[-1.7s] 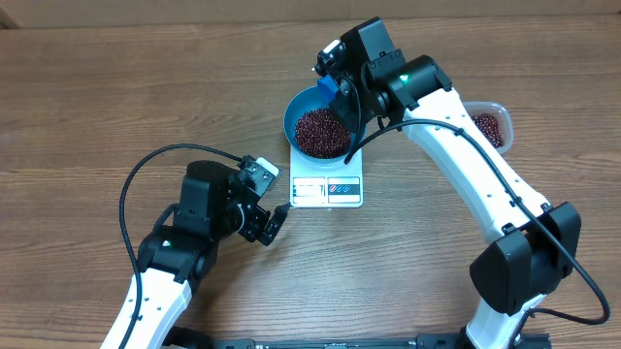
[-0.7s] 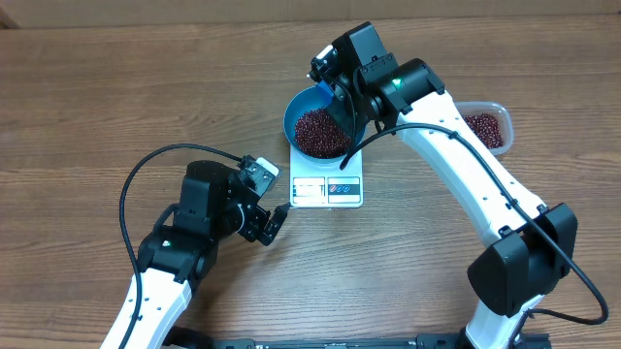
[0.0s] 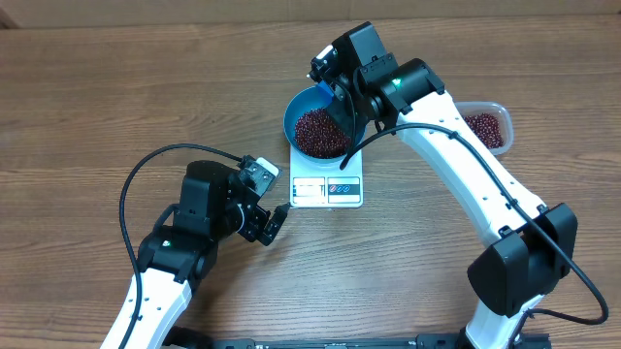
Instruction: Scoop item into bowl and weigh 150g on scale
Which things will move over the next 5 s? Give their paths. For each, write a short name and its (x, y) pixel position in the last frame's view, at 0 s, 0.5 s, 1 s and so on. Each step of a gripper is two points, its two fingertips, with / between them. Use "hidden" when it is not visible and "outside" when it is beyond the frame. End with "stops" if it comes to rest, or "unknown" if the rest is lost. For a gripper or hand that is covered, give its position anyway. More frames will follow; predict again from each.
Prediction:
blue scoop: (336, 100) (336, 100) (391, 63) (474, 84) (494, 113) (493, 121) (488, 129) (478, 131) (467, 131) (463, 127) (469, 119)
robot's right gripper: (345, 108)/(345, 108) (346, 106)/(346, 106) (389, 73)/(389, 73) (489, 94)/(489, 94) (494, 117)/(494, 117) (492, 121)/(492, 121) (487, 127)/(487, 127) (472, 131)/(472, 131) (455, 131)/(455, 131) (460, 126)/(460, 126) (477, 121)/(477, 121)

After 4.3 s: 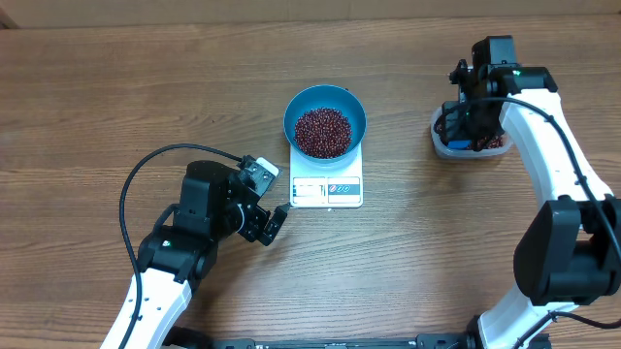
blue scoop: (460, 131) (466, 122) (473, 114) (461, 92) (400, 98) (379, 89) (360, 91) (350, 91) (344, 89) stops
robot's right gripper: (453, 132)/(453, 132) (469, 122)/(469, 122) (483, 121)/(483, 121) (468, 96)/(468, 96) (410, 100)/(410, 100) (386, 96)/(386, 96) (362, 101)/(362, 101) (356, 101)/(356, 101) (351, 96)/(351, 96) stops

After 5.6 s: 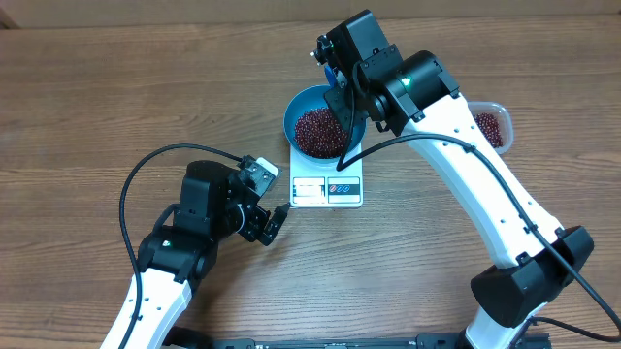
blue scoop: (341, 88) (341, 88) (341, 88) (341, 88) (341, 88) (341, 88) (351, 82) (368, 71) (405, 56) (484, 54) (513, 66)
robot's right gripper: (349, 97)/(349, 97) (349, 96)/(349, 96) (349, 96)/(349, 96) (349, 96)/(349, 96) (349, 96)/(349, 96) (350, 94)/(350, 94) (350, 94)/(350, 94) (350, 93)/(350, 93) (413, 68)/(413, 68) (498, 62)/(498, 62) (517, 81)/(517, 81)

